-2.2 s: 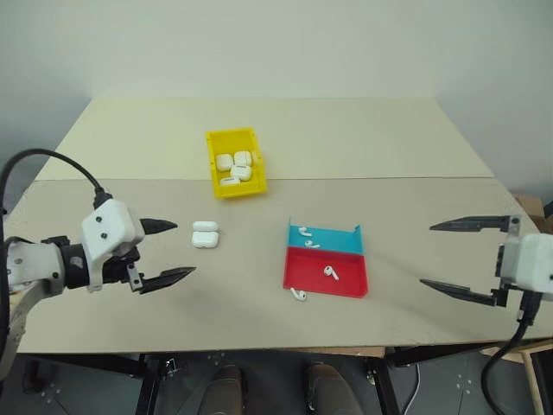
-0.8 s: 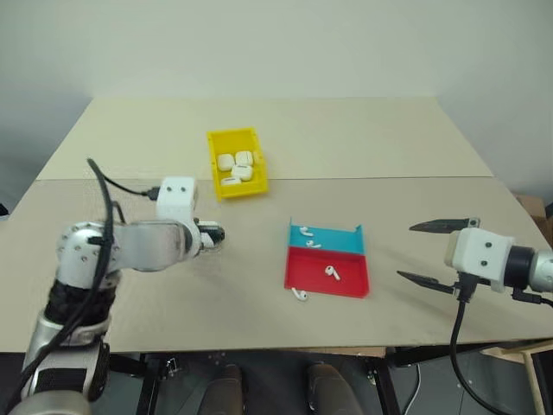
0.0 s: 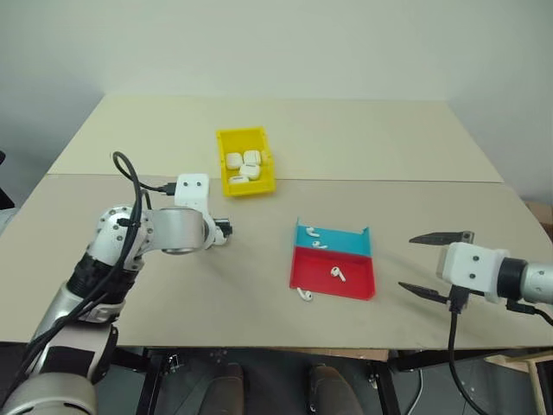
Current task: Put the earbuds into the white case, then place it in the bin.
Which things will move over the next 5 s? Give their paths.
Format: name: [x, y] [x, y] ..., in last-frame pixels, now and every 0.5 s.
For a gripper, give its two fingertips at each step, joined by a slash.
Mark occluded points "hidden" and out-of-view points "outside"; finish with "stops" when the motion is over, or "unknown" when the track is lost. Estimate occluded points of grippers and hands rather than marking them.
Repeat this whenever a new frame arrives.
white earbud charging case: [215, 233] [215, 233] [215, 233] [216, 229] [216, 224] [232, 199] [257, 219] [248, 270] [250, 278] stops
left gripper: [227, 232]/[203, 240] [230, 235]/[203, 239] [231, 237]/[203, 239] [229, 233]/[204, 237] [227, 229]/[205, 234] [232, 196]/[239, 222] [248, 208]/[273, 238] [243, 254]/[261, 290] [247, 259]/[263, 298] stops
right gripper: [409, 241]/[398, 283] [407, 244]/[396, 286] [410, 247]/[399, 288] [411, 247]/[400, 288] [413, 247]/[401, 287] [397, 234]/[390, 277] [369, 230]/[367, 273] [344, 257]/[340, 289] [332, 264]/[329, 282] [332, 264]/[327, 277] [331, 265]/[324, 278]

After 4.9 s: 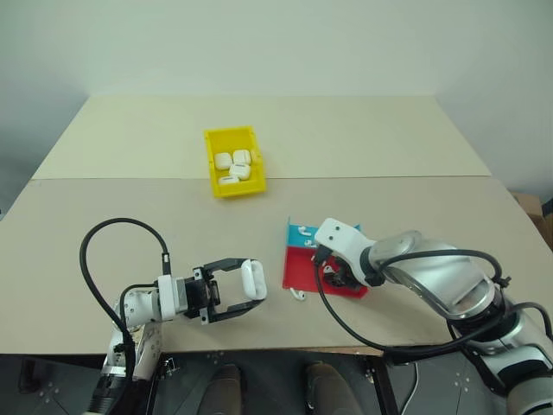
white earbud charging case: [253, 280] [253, 279] [253, 279] [254, 279] [255, 280] [255, 276] [258, 259] [266, 229] [270, 222] [273, 227] [277, 230]
white earbud: [330, 271] [328, 271] [327, 271] [327, 271] [326, 271] [327, 265] [332, 229] [319, 189] [294, 186] [277, 201] [279, 206]
left gripper: [251, 261]/[265, 299] [251, 261]/[265, 298] [251, 261]/[264, 297] [251, 261]/[265, 297] [251, 263]/[265, 298] [251, 259]/[265, 295] [252, 243]/[270, 279] [259, 215]/[283, 258] [263, 209]/[289, 253] [266, 214]/[292, 259] [269, 216]/[295, 261]
right gripper: [331, 265]/[325, 278] [329, 265]/[321, 278] [329, 266]/[321, 277] [328, 266]/[321, 276] [327, 267]/[321, 275] [328, 261]/[324, 268] [332, 224]/[328, 235] [315, 180]/[312, 198] [287, 176]/[284, 197] [271, 190]/[268, 211] [274, 195]/[272, 216]

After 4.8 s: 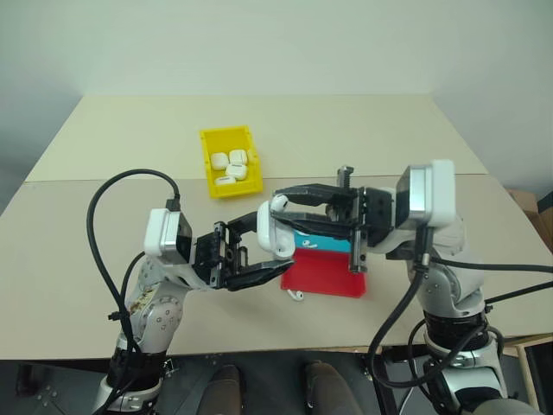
white earbud charging case: [276, 230] [278, 231] [278, 230] [280, 231] [280, 233] [271, 242] [259, 266] [251, 287] stops
white earbud: [278, 204] [281, 208] [284, 209] [286, 212] [285, 219] [277, 231] [264, 257] [254, 278] stops
left gripper: [269, 216]/[294, 261] [270, 217]/[296, 262] [270, 216]/[296, 261] [272, 218]/[297, 262] [272, 218]/[297, 263] [265, 227]/[287, 270] [254, 250]/[272, 289] [247, 269]/[261, 305] stops
right gripper: [273, 193]/[270, 214] [276, 198]/[273, 219] [279, 200]/[276, 220] [281, 202]/[279, 223] [286, 202]/[284, 231] [298, 204]/[298, 233] [298, 213]/[298, 233] [296, 222]/[297, 234] stops

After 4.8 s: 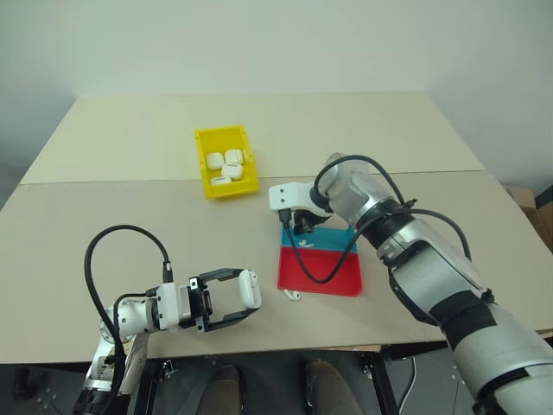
white earbud charging case: [250, 289] [248, 289] [247, 286] [261, 247] [285, 198] [289, 204] [289, 208] [290, 210] [291, 215] [302, 228] [314, 233]
white earbud: [253, 280] [252, 280] [251, 277] [264, 238] [288, 188] [293, 193] [293, 198] [295, 200] [296, 206] [304, 220] [316, 226]
white earbud: [298, 231] [298, 230] [302, 219] [328, 177] [349, 155] [322, 186] [307, 202] [301, 213] [299, 225] [307, 236] [319, 240]
left gripper: [247, 271]/[259, 307] [246, 271]/[258, 306] [244, 268]/[257, 304] [255, 233]/[274, 268] [275, 190]/[303, 223] [280, 195]/[307, 230] [280, 199]/[307, 237] [280, 201]/[308, 239] [283, 206]/[306, 244] [294, 213]/[312, 251] [306, 214]/[324, 251]
right gripper: [297, 226]/[296, 234] [298, 226]/[297, 233] [302, 215]/[301, 222] [327, 173]/[324, 182] [345, 150]/[340, 164] [319, 180]/[314, 195] [305, 195]/[300, 210] [300, 203]/[294, 223] [313, 199]/[306, 226] [321, 197]/[314, 216] [297, 213]/[296, 219]

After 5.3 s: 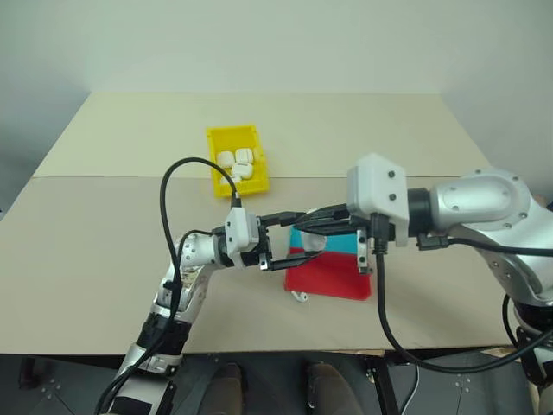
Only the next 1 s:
white earbud charging case: [314, 233] [302, 204] [245, 134]
left gripper: [306, 214]/[323, 252] [294, 188]/[313, 221] [239, 130]/[254, 137]
right gripper: [295, 220]/[294, 227] [313, 176]/[312, 180] [329, 191]/[328, 195]

